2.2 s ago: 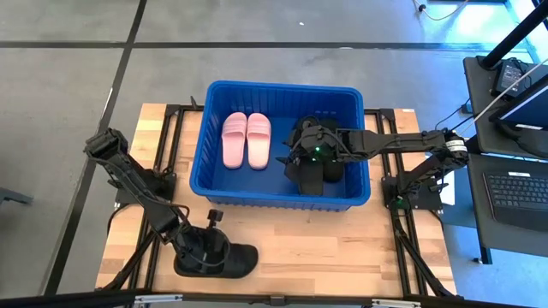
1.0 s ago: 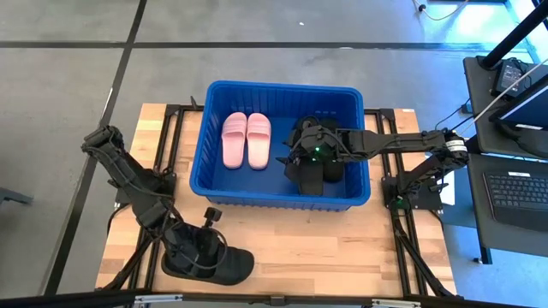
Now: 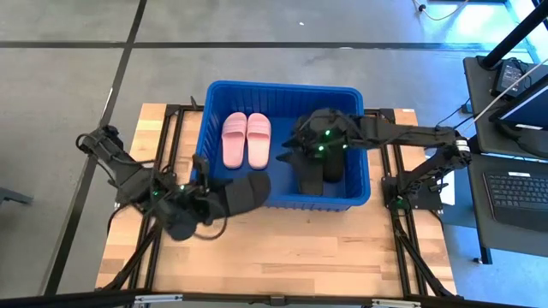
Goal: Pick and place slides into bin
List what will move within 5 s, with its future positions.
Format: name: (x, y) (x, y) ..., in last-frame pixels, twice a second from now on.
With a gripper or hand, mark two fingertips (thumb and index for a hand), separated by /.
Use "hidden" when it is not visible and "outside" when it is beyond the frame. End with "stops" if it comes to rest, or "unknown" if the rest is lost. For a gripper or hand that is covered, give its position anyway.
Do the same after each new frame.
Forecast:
black slide sandal: (219, 204) (239, 166) (257, 133) (262, 131) (264, 132) (266, 134) (268, 136) (270, 138) (273, 140) (284, 140) (305, 139)
left gripper: (228, 203)/(225, 196) (248, 164)/(244, 158) (266, 130)/(261, 126) (269, 129)/(263, 125) (271, 130)/(265, 126) (272, 133)/(265, 127) (273, 135)/(266, 128) (274, 139)/(266, 129) (270, 148)/(265, 128) (260, 150)/(255, 131) (248, 159)/(245, 141)
right gripper: (276, 158)/(282, 145) (278, 147)/(284, 129) (278, 138)/(284, 116) (273, 140)/(279, 118) (270, 143)/(274, 122) (270, 142)/(274, 125) (271, 141)/(274, 128) (272, 139)/(274, 131) (273, 139)/(274, 133) (283, 137)/(285, 132) (305, 136)/(307, 130)

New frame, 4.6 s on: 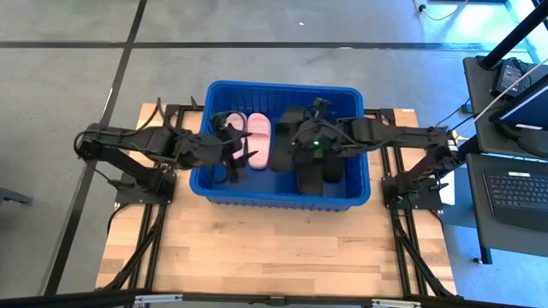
black slide sandal: (289, 139) (309, 139) (328, 146) (341, 155) (339, 160) (336, 162) (336, 160) (336, 158) (338, 158) stops
left gripper: (259, 151)/(253, 133) (245, 161)/(243, 143) (240, 166)/(238, 148) (240, 168)/(238, 149) (240, 168)/(238, 149) (240, 166)/(238, 148) (240, 163)/(238, 146) stops
right gripper: (288, 136)/(289, 131) (310, 135)/(311, 130) (327, 141)/(328, 136) (338, 148)/(339, 143) (337, 153)/(338, 148) (335, 154)/(335, 149) (334, 153)/(335, 148) (334, 151)/(335, 146) (336, 152)/(336, 147) stops

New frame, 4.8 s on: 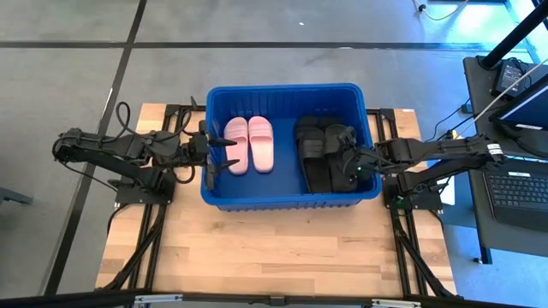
right gripper: (338, 152)/(339, 147) (338, 152)/(339, 147) (338, 152)/(339, 147) (338, 153)/(339, 146) (338, 155)/(339, 145) (337, 158)/(338, 144) (337, 160)/(339, 143) (337, 161)/(339, 144) (341, 162)/(343, 145) (345, 165)/(346, 147) (344, 170)/(344, 152)

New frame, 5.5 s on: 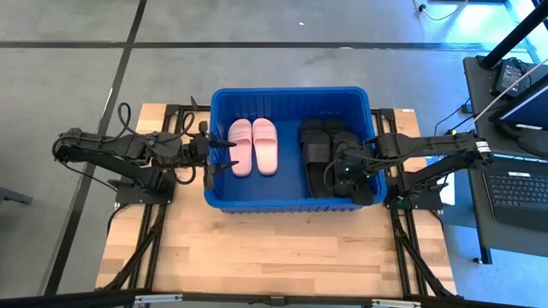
left gripper: (239, 162)/(237, 145) (239, 163)/(237, 145) (238, 163)/(236, 146) (238, 163)/(236, 147) (238, 163)/(236, 147) (238, 163)/(236, 147) (238, 163)/(236, 147) (239, 163)/(238, 147) (248, 164)/(246, 147) (270, 171)/(268, 154) (286, 173)/(284, 157)
right gripper: (342, 176)/(339, 160) (340, 178)/(337, 162) (335, 181)/(332, 165) (333, 178)/(330, 163) (331, 175)/(328, 162) (329, 171)/(327, 159) (327, 164)/(325, 152) (331, 148)/(329, 135) (345, 131)/(343, 115) (348, 124)/(348, 108) (345, 125)/(350, 111)

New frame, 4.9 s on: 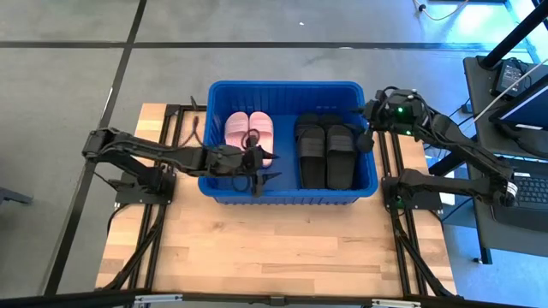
left gripper: (283, 173)/(280, 157) (297, 170)/(297, 153) (302, 160)/(302, 144) (304, 159)/(304, 145) (307, 160)/(307, 150) (308, 159)/(308, 154) stops
right gripper: (345, 125)/(350, 111) (344, 124)/(351, 110) (344, 124)/(351, 110) (344, 124)/(351, 110) (344, 124)/(351, 110) (344, 124)/(351, 110) (344, 124)/(351, 110) (344, 124)/(351, 110) (345, 124)/(352, 111) (342, 131)/(347, 117) (334, 144)/(337, 129)
hand on the left: outside outside outside outside outside outside outside outside outside (94, 203)/(96, 211) (129, 134)/(129, 141)

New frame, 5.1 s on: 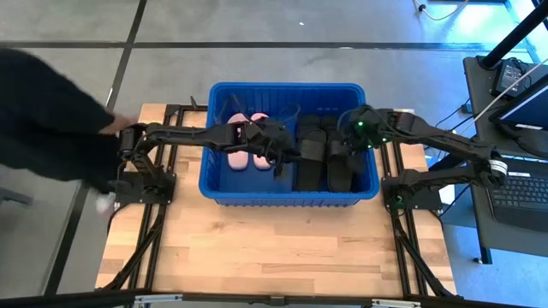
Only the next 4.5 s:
left gripper: (305, 159)/(305, 156) (304, 159)/(304, 156) (303, 159)/(303, 155) (302, 158)/(302, 155) (301, 159)/(301, 155) (293, 157)/(294, 153) (262, 136)/(263, 129) (217, 143)/(218, 136) (206, 150)/(206, 143) (207, 148)/(206, 142)
right gripper: (332, 146)/(335, 131) (328, 162)/(329, 146) (327, 171)/(327, 155) (326, 171)/(326, 157) (326, 169)/(326, 157) (329, 162)/(330, 149) (339, 142)/(342, 127) (358, 126)/(363, 111) (358, 120)/(367, 108) (366, 117)/(375, 107)
hand on the left: (136, 120)/(135, 127) (156, 82)/(153, 93) (171, 86)/(168, 94) (185, 96)/(181, 104) (201, 90)/(196, 98) (208, 73)/(205, 79) outside outside outside outside
hand on the right: outside outside (179, 21)/(183, 25) (201, 25)/(205, 29) (240, 30)/(242, 35) (276, 41)/(280, 47) (269, 86)/(274, 92) (179, 55)/(185, 59) (123, 46)/(130, 47) (115, 50)/(126, 48)

